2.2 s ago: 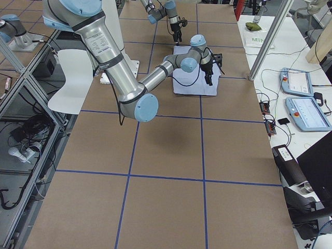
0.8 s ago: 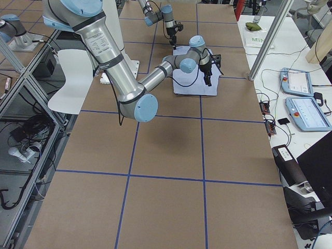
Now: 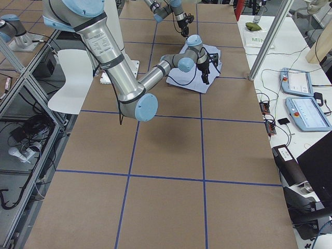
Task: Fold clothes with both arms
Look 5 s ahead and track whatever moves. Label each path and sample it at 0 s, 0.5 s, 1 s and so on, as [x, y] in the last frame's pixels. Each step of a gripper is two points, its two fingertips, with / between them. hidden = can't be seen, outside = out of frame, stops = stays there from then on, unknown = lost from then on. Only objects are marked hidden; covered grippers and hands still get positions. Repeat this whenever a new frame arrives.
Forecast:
light blue folded shirt: [195, 68] [200, 60] [204, 59] [208, 58] stops
robot's left gripper: [187, 42]/[187, 42] [209, 38]/[209, 38] [227, 40]/[227, 40] [225, 37]/[223, 40] [221, 34]/[218, 40] stops
robot's right gripper: [209, 74]/[208, 84] [205, 70]/[204, 80] [200, 62]/[198, 72] [193, 59]/[189, 68] [185, 60]/[179, 69] [185, 61]/[180, 68] [187, 63]/[181, 71] [186, 65]/[181, 72] [185, 67]/[181, 71] [184, 68]/[182, 69] [184, 65]/[184, 65]

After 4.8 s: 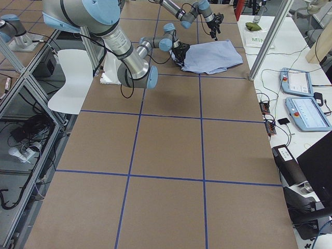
robot's left gripper: [220, 34]/[217, 41] [217, 35]/[214, 40] [201, 33]/[200, 36] [183, 41]/[184, 42] [176, 49]/[179, 50] [173, 53]/[176, 54] [170, 55]/[173, 56] stops

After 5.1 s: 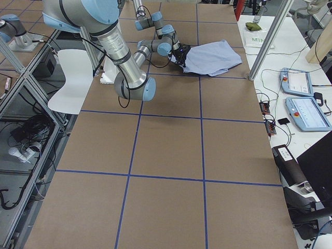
light blue folded shirt: [209, 59] [204, 61] [194, 65] [187, 67] [185, 69] [186, 69] [187, 69] [189, 69] [191, 69] stops
robot's left gripper: [171, 57]/[171, 57] [168, 51]/[168, 51] [162, 45]/[162, 45] [158, 39]/[158, 39] [160, 39]/[160, 39] [177, 41]/[177, 41] [193, 44]/[193, 44] [198, 48]/[198, 48] [200, 49]/[200, 50] [196, 34]/[193, 38] [194, 9]/[189, 15]
robot's right gripper: [185, 67]/[185, 67] [181, 68]/[181, 69] [165, 64]/[165, 64] [156, 59]/[156, 59] [161, 57]/[161, 57] [180, 58]/[180, 58] [197, 61]/[196, 62] [203, 64]/[203, 65] [207, 60]/[205, 65] [207, 58]/[206, 67] [200, 72]/[201, 81]

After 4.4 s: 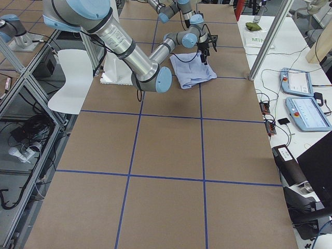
robot's left gripper: [197, 38]/[195, 42] [193, 14]/[189, 20] outside outside outside outside outside stops
robot's right gripper: [208, 57]/[206, 66] [201, 69]/[202, 78] [194, 98]/[200, 109] [171, 134]/[176, 150] [152, 151]/[152, 170] [153, 154]/[153, 172] [155, 152]/[155, 171] [158, 150]/[158, 168] [158, 152]/[160, 171] stops

